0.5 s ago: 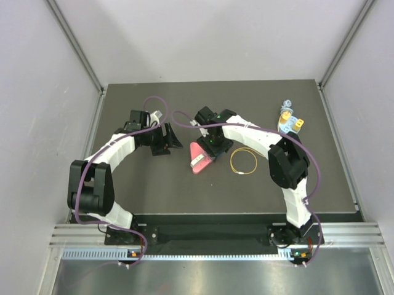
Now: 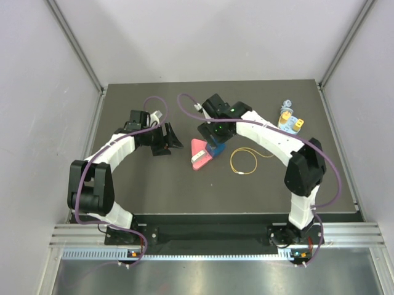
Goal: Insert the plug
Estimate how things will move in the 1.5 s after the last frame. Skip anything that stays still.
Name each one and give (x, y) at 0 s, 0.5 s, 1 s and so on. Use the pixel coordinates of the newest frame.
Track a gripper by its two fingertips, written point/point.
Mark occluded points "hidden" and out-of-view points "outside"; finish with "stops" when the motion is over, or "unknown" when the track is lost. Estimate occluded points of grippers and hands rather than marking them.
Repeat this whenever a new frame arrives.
robot's left gripper: (171, 153)/(183, 146) (171, 151)/(183, 144) (169, 145)/(182, 139) (166, 127)/(179, 127)
robot's right gripper: (214, 147)/(228, 137) (217, 141)/(221, 139) (217, 142)/(223, 139) (228, 139)/(250, 133)

